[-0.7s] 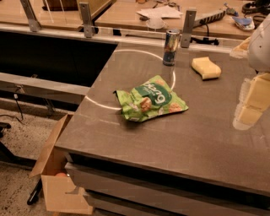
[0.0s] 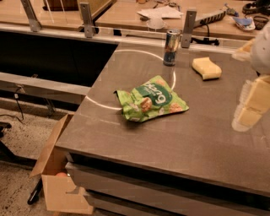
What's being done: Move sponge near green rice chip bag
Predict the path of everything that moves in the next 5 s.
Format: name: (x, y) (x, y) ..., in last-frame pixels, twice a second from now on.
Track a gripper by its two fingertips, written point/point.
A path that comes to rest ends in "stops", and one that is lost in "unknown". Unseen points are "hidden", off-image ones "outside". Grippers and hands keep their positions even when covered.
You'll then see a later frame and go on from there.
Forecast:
robot gripper with yellow fingers: (237, 127)/(234, 55) (234, 130)/(247, 67) (231, 132)/(261, 78) (228, 132)/(268, 86) (227, 127)/(268, 88) (220, 117)/(268, 84) (213, 103)/(268, 76) (207, 92)/(266, 72) (197, 88)/(251, 69) (189, 83)/(237, 67) (185, 79)/(232, 65)

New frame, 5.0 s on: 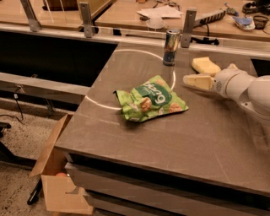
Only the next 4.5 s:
yellow sponge: (206, 68) (205, 68) (207, 66) (206, 68) (199, 81) (191, 94) (186, 100) (182, 103) stops
green rice chip bag: (150, 100) (150, 100) (150, 100) (149, 100) (147, 101) (144, 101) (139, 101) (133, 101) stops
robot gripper with yellow fingers: (185, 79)/(232, 65) (191, 76)/(221, 68) (198, 74)/(220, 66) (202, 77)/(219, 67) (198, 90)/(212, 78) (194, 103)/(206, 89) (188, 113)/(203, 92) (181, 122)/(202, 92) (187, 120)/(219, 85) (205, 110)/(253, 75)

